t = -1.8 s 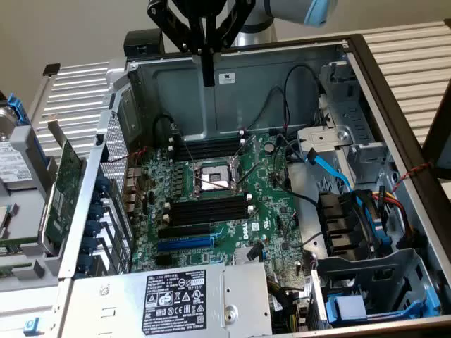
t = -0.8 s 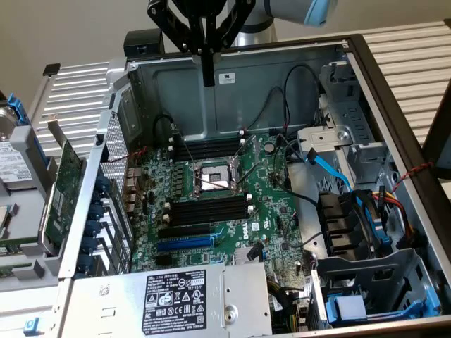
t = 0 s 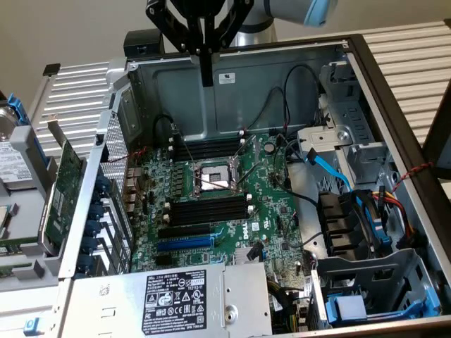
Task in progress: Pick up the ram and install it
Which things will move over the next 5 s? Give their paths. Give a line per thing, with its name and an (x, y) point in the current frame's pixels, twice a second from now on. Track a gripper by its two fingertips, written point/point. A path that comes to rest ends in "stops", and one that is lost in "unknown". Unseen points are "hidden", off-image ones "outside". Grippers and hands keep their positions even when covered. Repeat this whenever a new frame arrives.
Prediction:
black two-finger gripper: (205, 87)/(211, 86) (193, 88)/(199, 87) (178, 90)/(184, 89) (162, 92)/(167, 91) (145, 94)/(150, 93) (128, 95)/(133, 95) (110, 98)/(116, 97) (93, 100)/(99, 99) (76, 102)/(82, 102) (59, 105)/(65, 104) (43, 107)/(48, 107)

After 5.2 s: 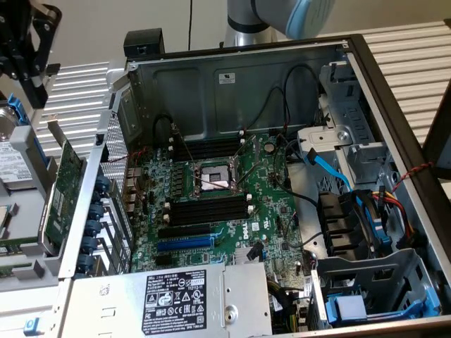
black two-finger gripper: (36, 108)/(42, 108) (19, 111)/(25, 110) (9, 113)/(15, 112) outside outside outside outside outside outside outside outside

